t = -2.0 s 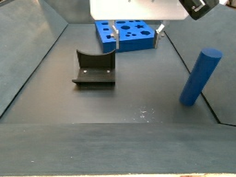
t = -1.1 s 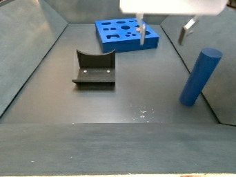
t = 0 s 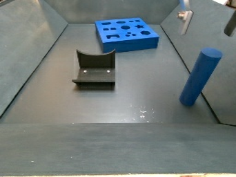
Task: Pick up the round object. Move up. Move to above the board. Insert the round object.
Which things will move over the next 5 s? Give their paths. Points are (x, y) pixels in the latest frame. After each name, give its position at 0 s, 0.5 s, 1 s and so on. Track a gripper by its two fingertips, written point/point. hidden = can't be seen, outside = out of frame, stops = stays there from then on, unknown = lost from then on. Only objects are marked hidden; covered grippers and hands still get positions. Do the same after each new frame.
gripper: (184, 33)/(224, 34) (184, 48)/(221, 48) (186, 62)/(221, 61) (191, 69)/(225, 68) (200, 67)/(215, 67) (197, 65)/(212, 65) (196, 62)/(210, 62) (195, 65)/(210, 65) stops

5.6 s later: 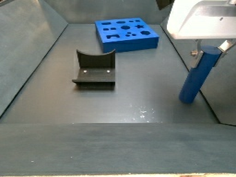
blue cylinder: (199, 75) (199, 74) (189, 48) (177, 30) (165, 11) (157, 0) hidden hidden (132, 0) (126, 0) (126, 2)
gripper: (195, 65)/(210, 65) (193, 63)/(207, 63) (184, 35)/(200, 35) (183, 11)/(200, 11) outside outside outside outside outside outside outside

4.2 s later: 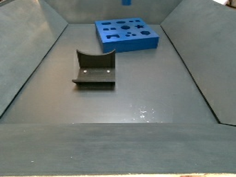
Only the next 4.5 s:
blue cylinder: (128, 0) (125, 0) (126, 3) (128, 5) (129, 8) (129, 9) (128, 11) (126, 12) (127, 16) (126, 21)
gripper: outside outside outside outside outside outside outside (122, 1)/(131, 2) (123, 6)/(132, 7) (122, 12)/(130, 13)

